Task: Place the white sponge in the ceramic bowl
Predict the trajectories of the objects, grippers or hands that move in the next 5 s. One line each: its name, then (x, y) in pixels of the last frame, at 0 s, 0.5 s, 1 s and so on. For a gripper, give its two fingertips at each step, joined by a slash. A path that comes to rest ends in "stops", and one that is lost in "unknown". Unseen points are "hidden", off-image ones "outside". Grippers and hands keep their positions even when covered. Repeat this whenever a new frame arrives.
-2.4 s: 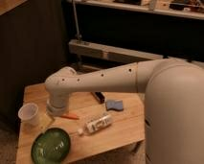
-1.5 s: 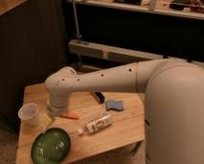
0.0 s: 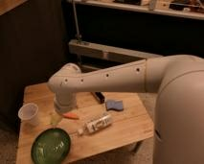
robot's right gripper: (52, 125)/(72, 109) (72, 116)/(90, 99) (72, 116)/(90, 99) (88, 105)/(101, 86) (109, 96)/(119, 78) (112, 104)/(120, 87) (112, 110)/(121, 93) (113, 111)/(119, 94) (113, 112)/(112, 94) (115, 112)/(113, 96) (115, 106)/(114, 101)

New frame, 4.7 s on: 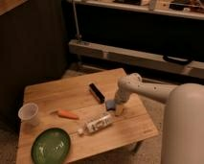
blue and white sponge: (114, 105) (114, 106) (114, 106) (104, 110) (88, 117) (73, 125) (66, 139) (60, 139) (55, 139) (50, 140) (48, 143)
green ceramic bowl: (51, 147) (51, 147) (51, 147) (51, 147) (51, 147) (50, 148) (47, 149) stops
robot's right gripper: (115, 110)/(114, 98) (115, 104)/(115, 102) (115, 104)/(115, 102) (100, 102)/(100, 101) (82, 109)/(82, 108) (73, 126)/(72, 125) (69, 136)/(69, 135) (70, 136)/(69, 135) (69, 136)/(68, 135) (47, 134)/(46, 133) (35, 137)/(33, 137)

